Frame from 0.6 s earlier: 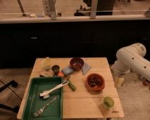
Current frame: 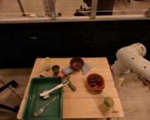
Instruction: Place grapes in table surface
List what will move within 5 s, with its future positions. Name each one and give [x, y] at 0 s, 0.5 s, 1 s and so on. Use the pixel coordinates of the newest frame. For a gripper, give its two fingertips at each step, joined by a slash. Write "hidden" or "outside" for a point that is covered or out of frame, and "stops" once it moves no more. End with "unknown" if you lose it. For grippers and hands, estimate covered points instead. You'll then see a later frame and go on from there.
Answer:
robot's right gripper: [118, 87]/[113, 70] [118, 87]/[113, 70] [118, 87]/[113, 70] [113, 86]/[109, 69] [109, 84]/[105, 68] [106, 83]/[102, 67] [103, 83]/[100, 67] [101, 83]/[98, 68] [100, 83]/[98, 68] [100, 84]/[98, 69] [99, 85]/[98, 71]

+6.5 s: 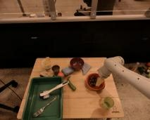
robot's right gripper: [98, 85]/[98, 72] [98, 85]/[98, 71] [98, 86]/[97, 72] [97, 85]/[97, 74] [98, 86]/[97, 74] [98, 87]/[96, 75] [97, 87]/[96, 77] [96, 84]/[96, 81] [96, 82]/[96, 82] [97, 82]/[97, 81] [97, 81]/[97, 80]

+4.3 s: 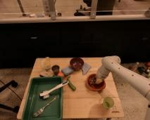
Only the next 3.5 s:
bunch of dark purple grapes: [95, 81] [94, 81] [93, 81] [92, 81] [91, 81] [90, 81] [89, 81] [88, 81]
robot's right gripper: [97, 82]/[96, 81] [97, 81]/[97, 81] [97, 81]/[97, 80] [97, 81]/[97, 79] [96, 79]/[96, 77] [94, 80]/[94, 79] [92, 81]/[92, 80] [90, 82]/[89, 81]

